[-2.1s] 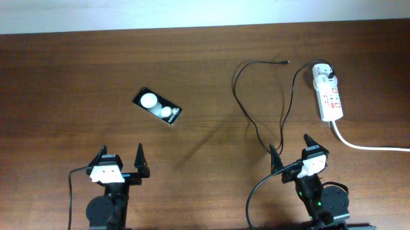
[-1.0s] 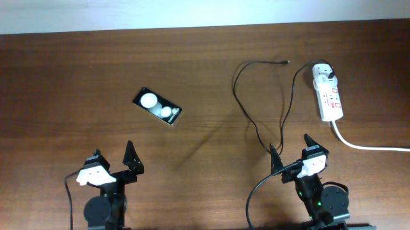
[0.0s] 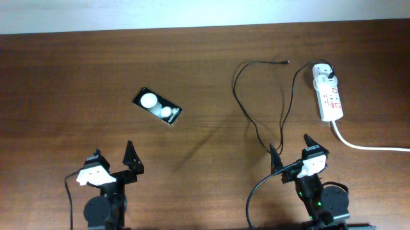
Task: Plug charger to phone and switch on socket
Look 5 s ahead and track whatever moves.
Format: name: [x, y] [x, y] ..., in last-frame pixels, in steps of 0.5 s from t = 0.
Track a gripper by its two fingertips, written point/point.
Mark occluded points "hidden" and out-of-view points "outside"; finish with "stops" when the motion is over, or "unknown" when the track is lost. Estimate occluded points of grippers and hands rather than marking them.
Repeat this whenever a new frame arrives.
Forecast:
robot's left gripper: [100, 151]/[129, 142] [100, 151]/[129, 142] [100, 151]/[129, 142] [100, 151]/[129, 142] [100, 151]/[129, 142] [98, 145]/[130, 139] [101, 134]/[133, 127] [103, 136]/[136, 128] [146, 138]/[177, 140] [141, 111]/[170, 97] [153, 115]/[174, 96]

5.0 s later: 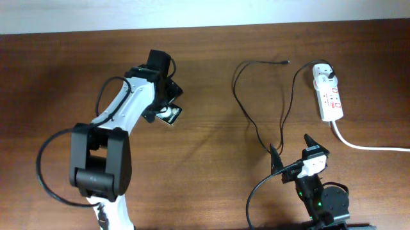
black smartphone: [158, 106] [158, 106] [159, 106] [163, 108] [163, 109] [161, 114] [162, 123] [166, 126] [170, 118] [170, 113] [170, 113]
robot's left gripper: [153, 115]/[174, 96] [147, 114]/[163, 96] [149, 116]/[167, 99] [151, 116]/[177, 108] [157, 115]/[175, 109] [148, 114]/[169, 107] [153, 130]/[175, 120] [158, 132]/[180, 122] [165, 124]/[184, 109] [168, 118]/[184, 100] [167, 117]/[183, 100]
robot's right gripper: [272, 144]/[305, 135] [272, 144]/[305, 135] [272, 144]/[305, 135] [272, 144]/[305, 135] [272, 144]/[305, 135] [272, 144]/[305, 135] [272, 144]/[305, 135] [272, 144]/[305, 135] [256, 157]/[269, 150] [224, 141]/[236, 141] [180, 111]/[190, 113]

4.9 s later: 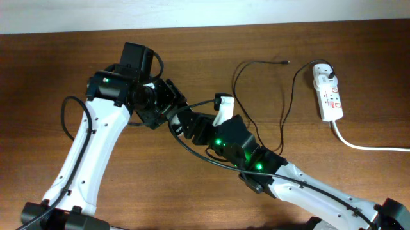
black smartphone: [170, 113] [170, 113] [173, 130] [167, 135] [159, 139] [154, 162] [156, 159] [157, 159] [159, 159] [179, 133] [186, 98]
black charger cable: [274, 101] [274, 101] [274, 101] [274, 101] [274, 101] [274, 101] [274, 101] [279, 127] [279, 125] [290, 130] [273, 142]
robot's left gripper: [167, 117]/[183, 100] [157, 119]/[178, 97] [146, 162]/[156, 143] [161, 149]/[160, 135] [157, 134]/[157, 133] [152, 157]/[152, 157] [154, 155]/[154, 154] [156, 155]/[156, 154] [158, 155]/[158, 155] [179, 131]/[179, 131] [191, 92]/[191, 92]
robot's right gripper: [179, 112]/[193, 114] [184, 112]/[184, 113] [191, 127]/[191, 127] [179, 138]/[179, 138] [180, 144]/[184, 153] [225, 128]/[254, 141] [235, 69]/[252, 79] [213, 142]/[241, 140] [236, 106]/[247, 109] [245, 115]/[245, 115] [219, 156]/[220, 156]

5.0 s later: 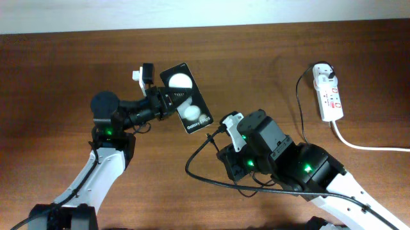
black smartphone: [186, 98] [187, 99] [187, 100] [185, 99] [185, 99] [196, 98] [214, 107] [211, 108] [211, 111] stops
robot's left gripper: [191, 92]/[191, 92] [191, 94]/[191, 94] [191, 94]/[191, 94] [190, 93]/[190, 93] [189, 96]/[189, 96] [207, 101]/[207, 101] [229, 103]/[230, 103] [212, 104]/[212, 103] [214, 106]/[216, 106] [193, 113]/[219, 110] [103, 112]/[145, 108]
robot's right gripper: [219, 156]/[220, 156] [214, 156]/[214, 155] [213, 150]/[213, 150] [210, 150]/[211, 150] [203, 152]/[205, 151] [262, 194]/[291, 165] stops

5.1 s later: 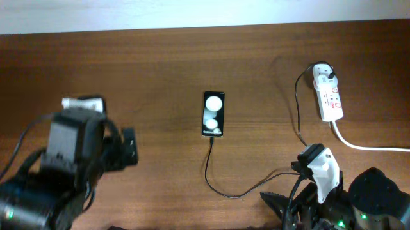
robot's left gripper: [86, 134]/[131, 128] [36, 228]/[85, 212] outside outside outside outside outside [69, 155]/[104, 143] [98, 151]/[127, 142] [98, 151]/[127, 142] [100, 148]/[134, 144]
robot's right gripper: [262, 193]/[292, 165] [262, 193]/[292, 165] [246, 143]/[265, 140] [355, 90]/[355, 90] [338, 86]/[338, 86] [328, 98]/[328, 98] [362, 86]/[362, 86] [344, 112]/[344, 112] [359, 144]/[359, 144] [360, 146]/[360, 146] [359, 159]/[370, 162]

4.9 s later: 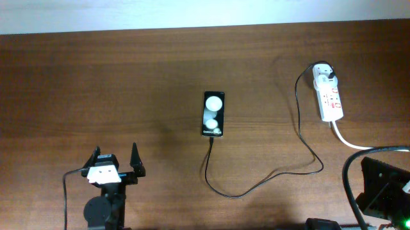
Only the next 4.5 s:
robot's right gripper: [365, 160]/[365, 160] [341, 155]/[387, 166] [337, 142]/[381, 149] [307, 138]/[342, 138] [294, 134]/[327, 132] [287, 138]/[317, 136] [285, 140]/[319, 135] stops

